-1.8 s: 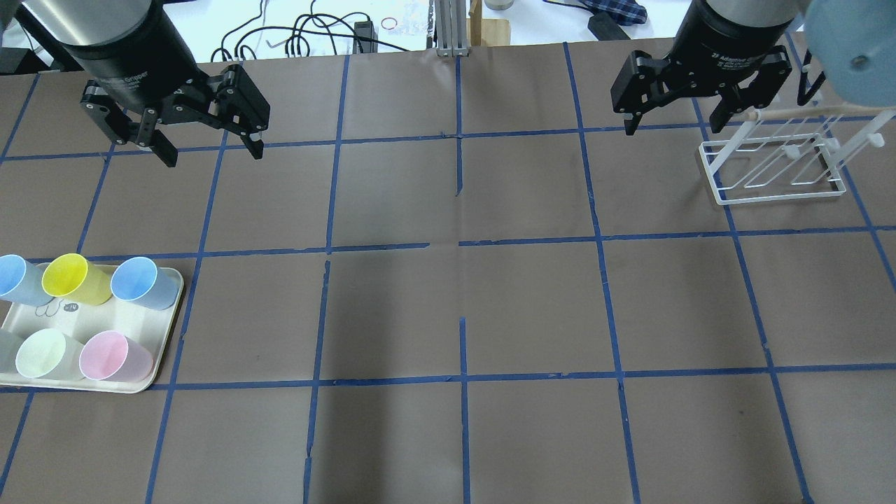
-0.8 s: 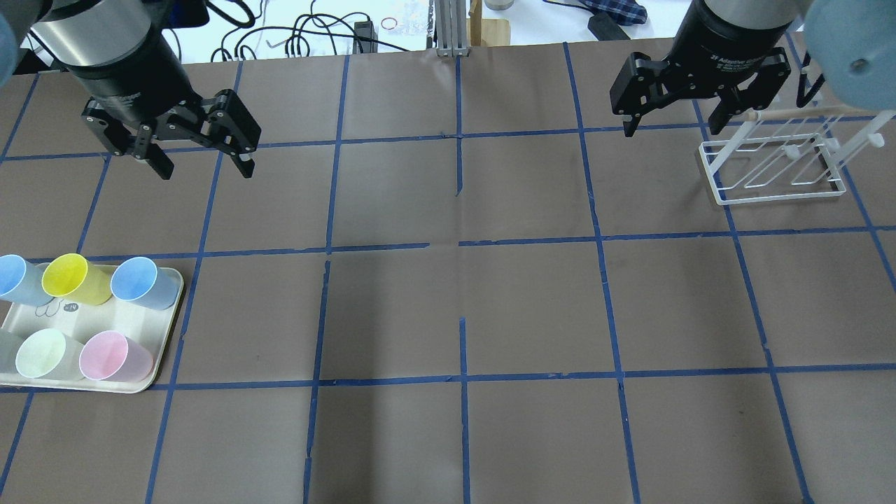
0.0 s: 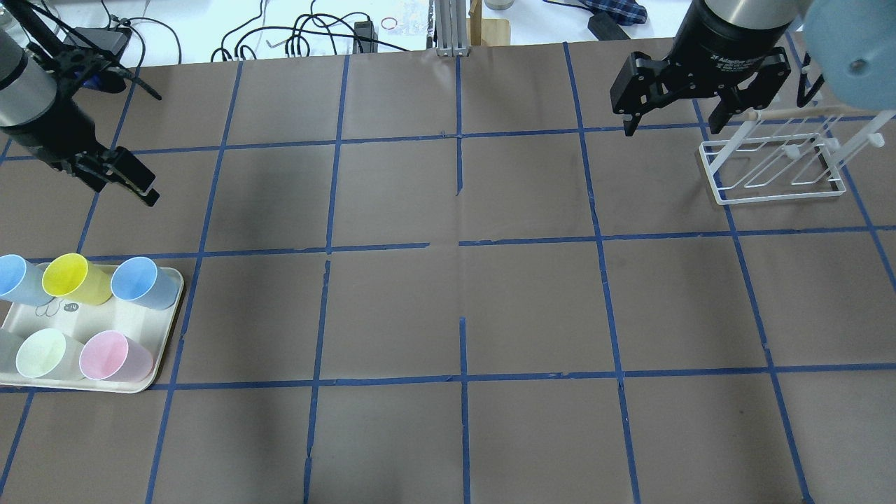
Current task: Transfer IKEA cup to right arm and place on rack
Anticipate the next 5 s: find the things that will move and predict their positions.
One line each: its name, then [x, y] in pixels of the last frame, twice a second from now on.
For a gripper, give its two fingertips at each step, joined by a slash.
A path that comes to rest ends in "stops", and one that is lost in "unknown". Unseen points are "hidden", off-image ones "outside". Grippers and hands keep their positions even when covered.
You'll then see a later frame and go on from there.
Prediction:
light blue cup: [144, 283] [144, 283] [144, 283] [144, 283] [144, 283] [145, 283] [137, 274] [143, 258] [213, 251] [314, 233] [426, 202]
robot's left gripper: [99, 193]/[143, 211] [99, 228]/[133, 249] [105, 244]/[134, 268] [112, 251]/[141, 275] [120, 259]/[142, 276] [129, 269]/[137, 276] [117, 260]/[118, 260] [113, 241]/[114, 241] [194, 242]/[194, 242] [328, 223]/[328, 222] [438, 203]/[438, 202]
robot's right gripper: [629, 130]/[707, 128] [629, 130]/[708, 129] [629, 131]/[708, 129] [629, 128]/[708, 127] [629, 128]/[708, 127] [629, 128]/[708, 127] [629, 128]/[708, 127] [634, 125]/[713, 125] [651, 111]/[729, 121] [687, 108]/[754, 143] [676, 100]/[719, 169]

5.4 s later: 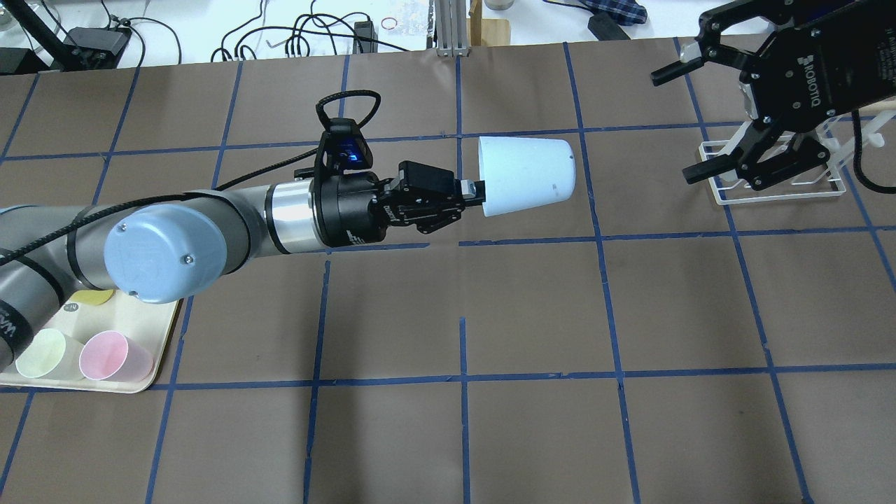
light blue cup: [525, 175] [553, 165] [563, 165] [564, 169] [564, 169] [564, 169] [564, 169] [561, 172] [575, 161] [594, 147] [622, 143]
robot's left gripper: [499, 190]/[499, 189] [533, 182]/[533, 181] [540, 184]/[540, 183] [541, 187]/[541, 186] [542, 187]/[542, 187] [542, 187]/[542, 186] [542, 188]/[542, 187] [542, 189]/[542, 186] [543, 191]/[542, 183] [537, 190]/[535, 172] [500, 196]/[496, 166]
robot's right gripper: [655, 86]/[686, 175] [646, 89]/[675, 192] [637, 81]/[666, 180] [631, 86]/[658, 176] [615, 96]/[644, 185] [594, 108]/[626, 196] [573, 119]/[608, 207] [567, 124]/[600, 204] [566, 132]/[591, 194] [581, 116]/[604, 176] [629, 101]/[650, 159]

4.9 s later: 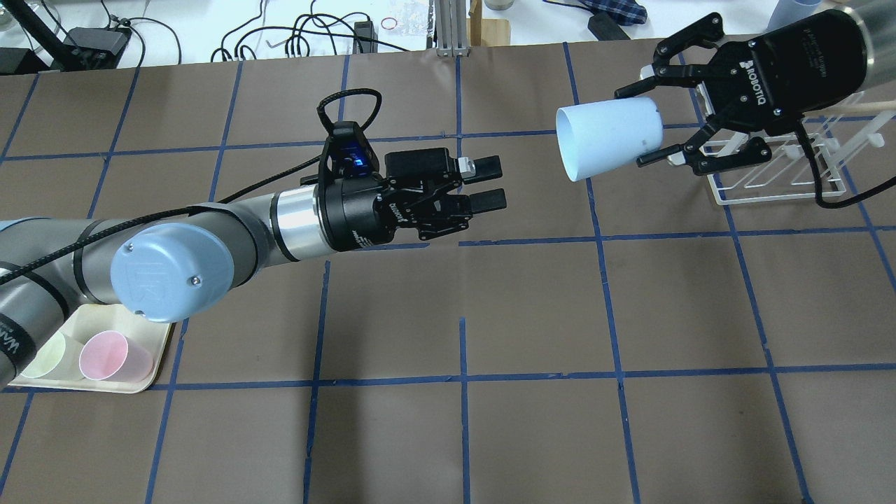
light blue cup: [608, 137] [660, 157] [717, 168] [781, 158] [837, 149] [825, 143] [815, 139] [806, 140] [792, 152] [777, 165] [777, 165]
robot's left gripper: [509, 195]/[505, 166] [458, 206]/[457, 177] [403, 222]/[409, 192] [366, 225]/[397, 198] [304, 208]/[358, 204] [274, 167]/[341, 170] [203, 151]/[277, 153] [195, 154]/[267, 154] stops
robot's right gripper: [613, 101]/[634, 161] [669, 125]/[698, 176] [731, 153]/[773, 185] [791, 147]/[841, 163] [820, 135]/[872, 140] [807, 131]/[856, 134] [800, 125]/[847, 128] [788, 127]/[833, 129] [776, 123]/[837, 127] [734, 115]/[802, 115] [611, 138]/[683, 132]

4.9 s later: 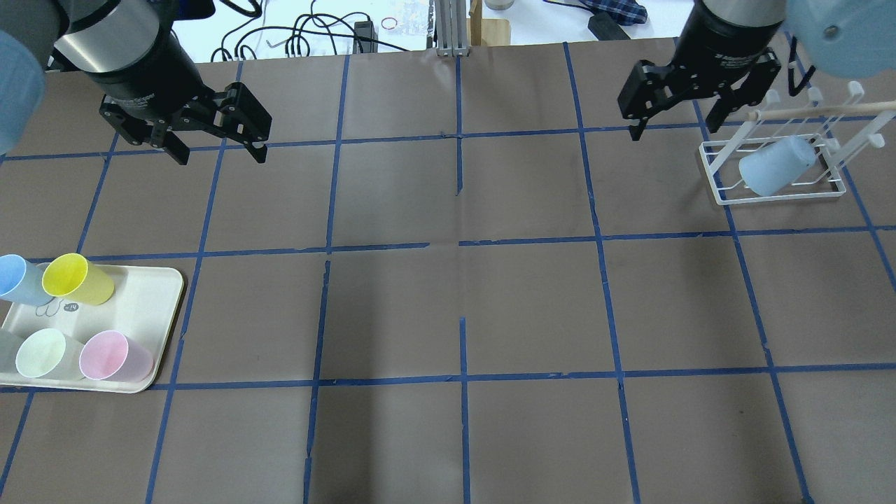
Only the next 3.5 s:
robot's right gripper: [641, 134]/[711, 128] [589, 170]/[665, 164] [589, 175]/[666, 169] [595, 156]/[671, 145] stops

